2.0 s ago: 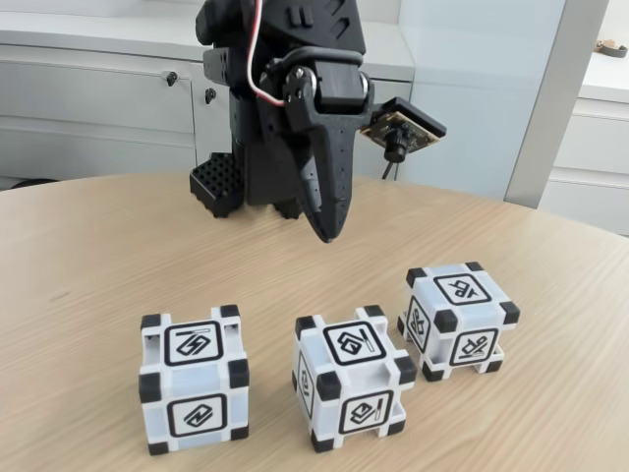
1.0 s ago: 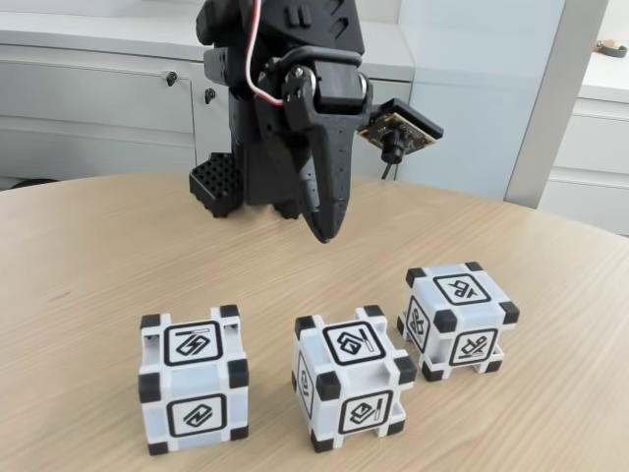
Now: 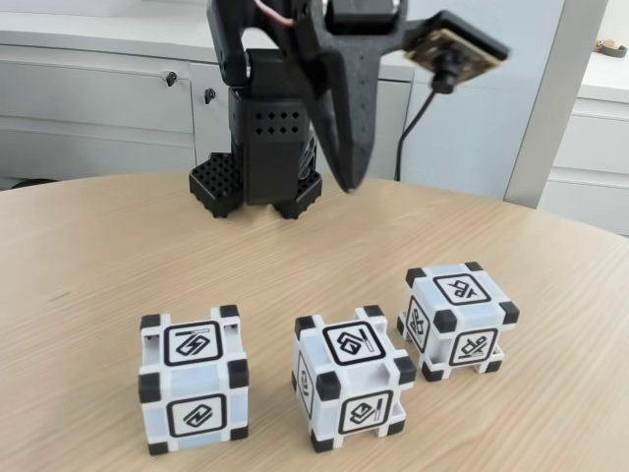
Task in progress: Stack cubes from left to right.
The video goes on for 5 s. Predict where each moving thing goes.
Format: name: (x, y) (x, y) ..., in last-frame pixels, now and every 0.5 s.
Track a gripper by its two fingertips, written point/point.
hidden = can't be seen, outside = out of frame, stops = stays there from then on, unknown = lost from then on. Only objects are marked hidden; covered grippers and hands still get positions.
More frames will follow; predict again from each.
white cube with scissor-like symbol: (458, 321) (458, 321) (457, 319) (450, 309) (470, 267) (508, 203) (288, 155) (174, 184) (162, 267) (162, 291) (158, 299)
black robot gripper: (350, 192)/(344, 187) (370, 264)/(364, 247) (450, 300)/(412, 252) (466, 329)/(421, 274) (500, 288)/(440, 252) (546, 200)/(465, 200) (287, 155)/(284, 152) (161, 189)/(187, 177) (140, 289)/(181, 250) (149, 325)/(188, 265) (218, 319)/(228, 260)

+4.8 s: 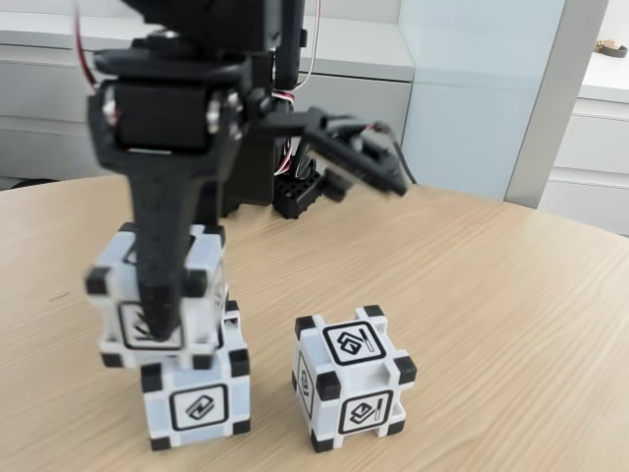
white cube with diamond symbol: (352, 377) (352, 377) (352, 377) (343, 352) (344, 326) (378, 202) (216, 100) (175, 116) (165, 150) (156, 177) (156, 182)
black robot gripper: (161, 338)/(195, 268) (304, 291)/(277, 247) (363, 347)/(319, 273) (353, 385)/(326, 303) (352, 365)/(331, 298) (401, 202)/(355, 192) (210, 93)/(223, 100) (169, 116)/(187, 116) (155, 154)/(180, 143) (144, 185)/(174, 165) (143, 183)/(174, 164)

